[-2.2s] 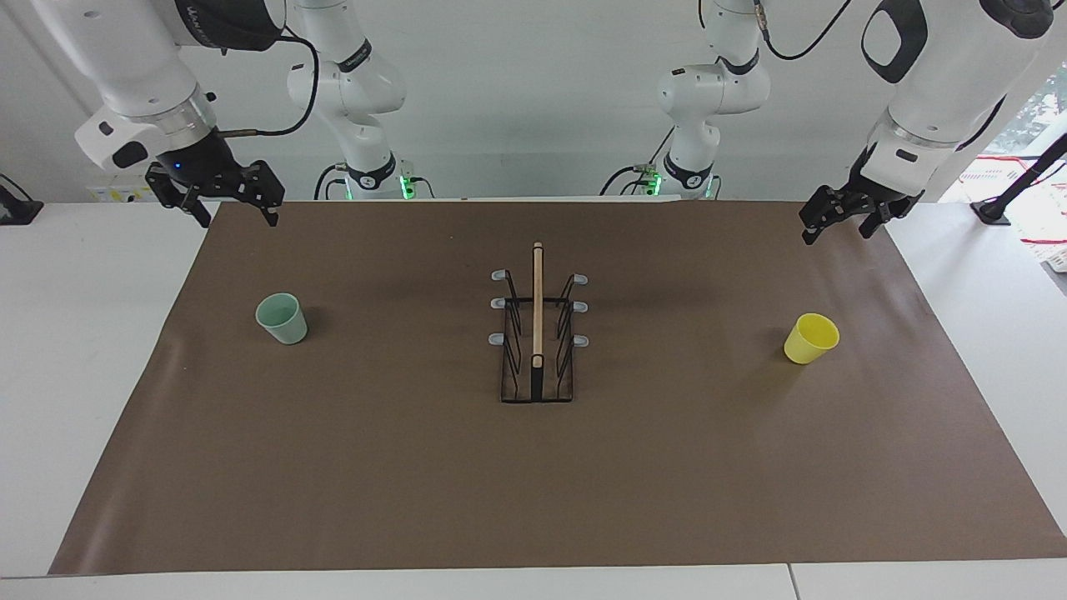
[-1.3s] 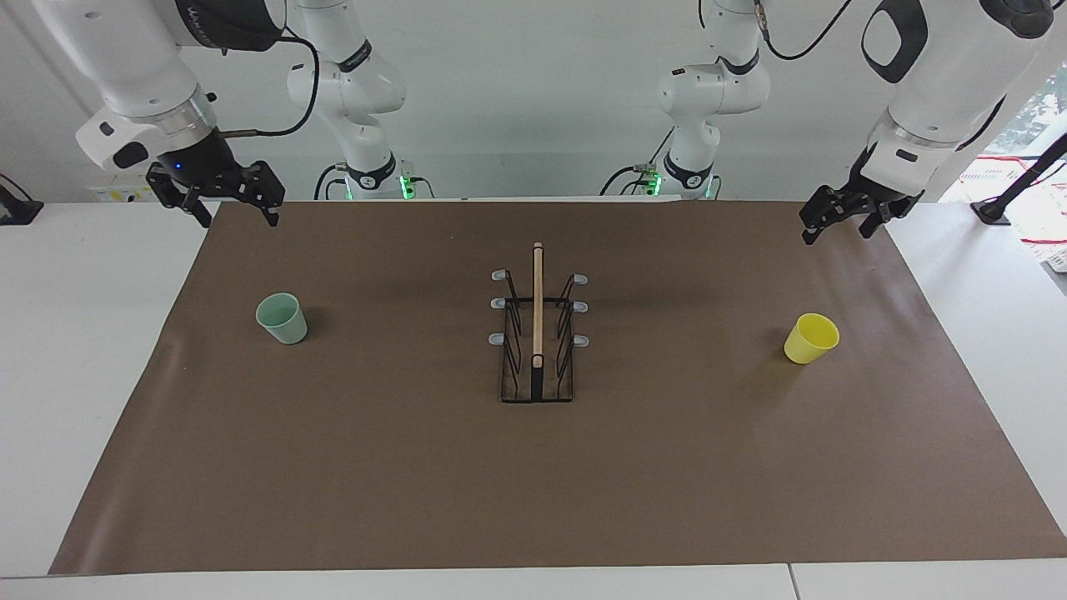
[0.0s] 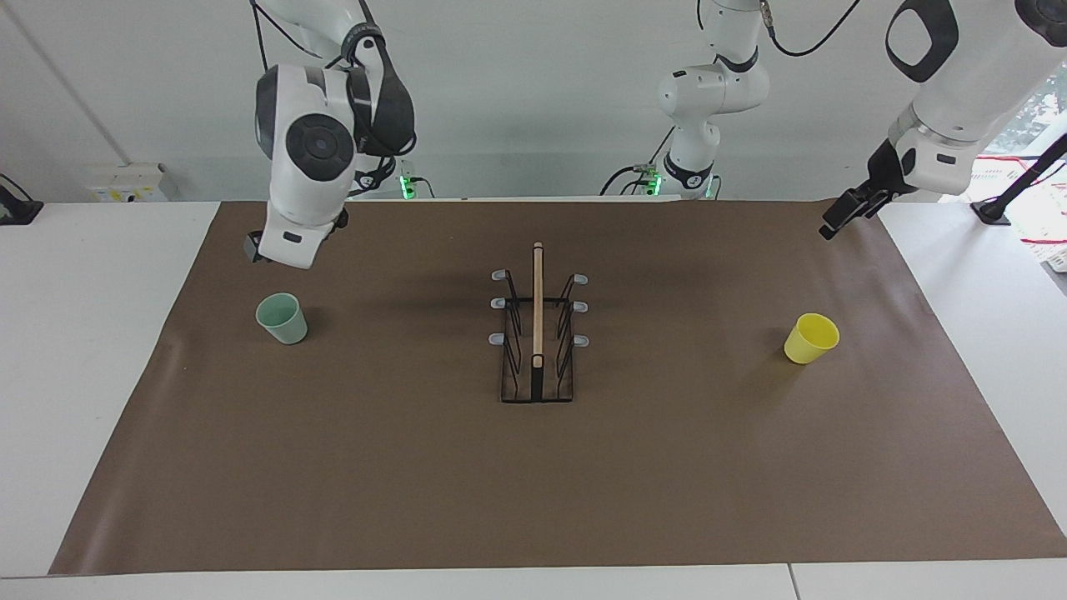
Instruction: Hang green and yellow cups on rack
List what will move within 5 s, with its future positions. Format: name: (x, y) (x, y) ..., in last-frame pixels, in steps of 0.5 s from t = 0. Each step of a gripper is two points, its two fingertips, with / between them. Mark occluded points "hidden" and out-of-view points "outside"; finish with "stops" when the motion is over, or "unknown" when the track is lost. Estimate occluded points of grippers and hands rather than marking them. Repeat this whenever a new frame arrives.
green cup: (282, 318) (282, 318) (282, 318) (282, 318) (282, 318) (282, 318) (282, 318) (281, 318) (277, 316) (260, 314) (223, 313)
yellow cup: (810, 338) (810, 338) (810, 338) (810, 338) (810, 338) (804, 341) (771, 324) (680, 304) (634, 282) (614, 267) (596, 275)
robot's left gripper: (827, 234)/(865, 214) (857, 284)/(863, 254) (860, 338)/(841, 300) (852, 357)/(821, 322) (821, 371)/(788, 338) (807, 374)/(785, 352) (782, 356)/(765, 331) (694, 340)/(693, 314) (647, 305)/(654, 282) (637, 290)/(646, 268) (613, 300)/(625, 278)
robot's right gripper: (267, 256)/(319, 236) (283, 286)/(319, 255) (325, 317)/(333, 277) (316, 328)/(318, 289) (314, 340)/(316, 301) (310, 343)/(311, 307) (292, 346)/(293, 308) (282, 345)/(282, 308) (277, 343)/(276, 312) (262, 340)/(264, 313) (214, 340)/(227, 315)

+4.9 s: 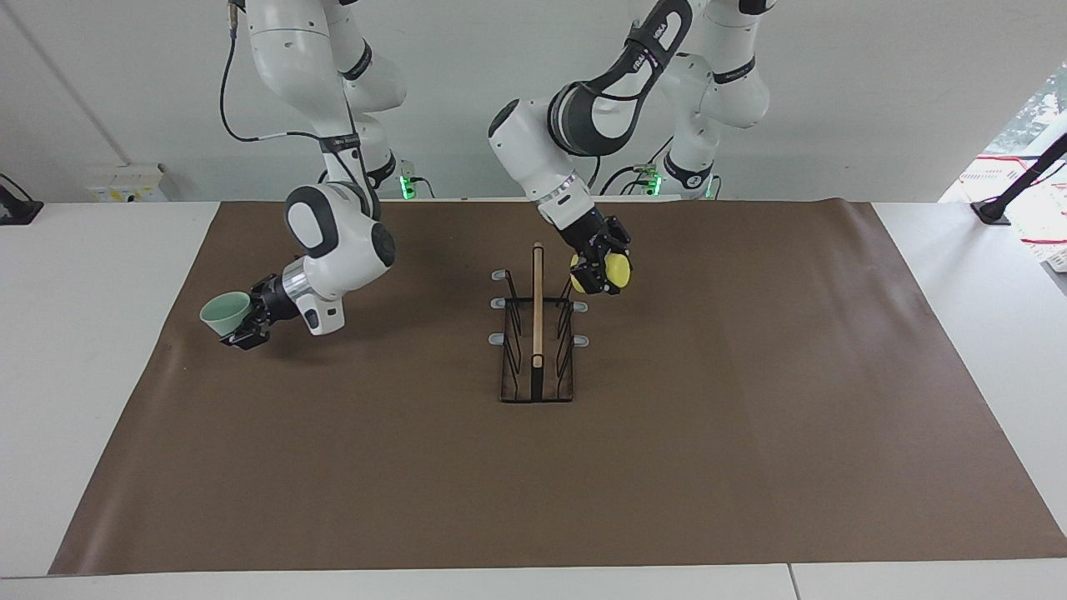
green cup: (230, 315) (202, 308) (227, 316) (295, 285) (400, 241) (457, 239) (487, 247) (495, 263) (505, 271) stops
yellow cup: (600, 272) (585, 285) (577, 297) stops
robot's left gripper: (619, 296)/(630, 275) (601, 301)/(616, 276) (595, 291)/(621, 257) (669, 301)/(707, 269) (740, 308)/(785, 288) (788, 276)/(836, 264) (817, 237)/(868, 230) (813, 228)/(866, 224) (816, 229)/(869, 225) stops
robot's right gripper: (226, 342)/(235, 316) (180, 326)/(204, 304) (211, 330)/(244, 311) (286, 298)/(318, 277) (397, 260)/(420, 229) (463, 265)/(478, 229) (499, 267)/(512, 231) (499, 291)/(512, 258) (512, 295)/(525, 263) (517, 289)/(529, 258) (514, 297)/(525, 267)

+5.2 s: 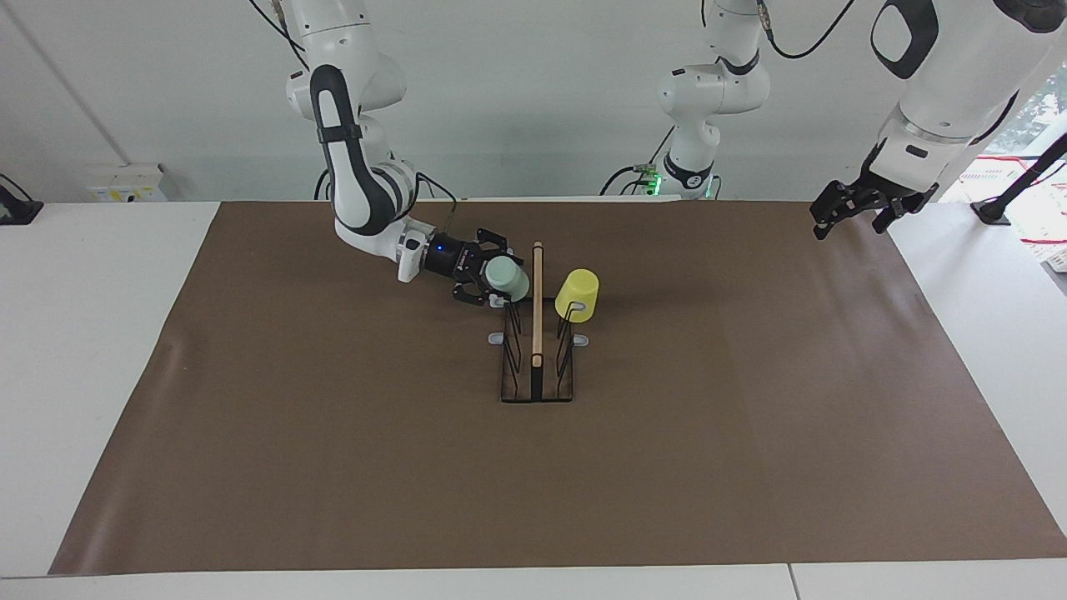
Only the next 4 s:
robot's right gripper: (513, 297)/(524, 267) (486, 306)/(502, 264) (366, 315)/(385, 268) (283, 304)/(317, 261) (261, 244)/(316, 221) (234, 231)/(296, 224) (220, 230)/(281, 227) (214, 231)/(276, 229) (210, 229)/(271, 229)

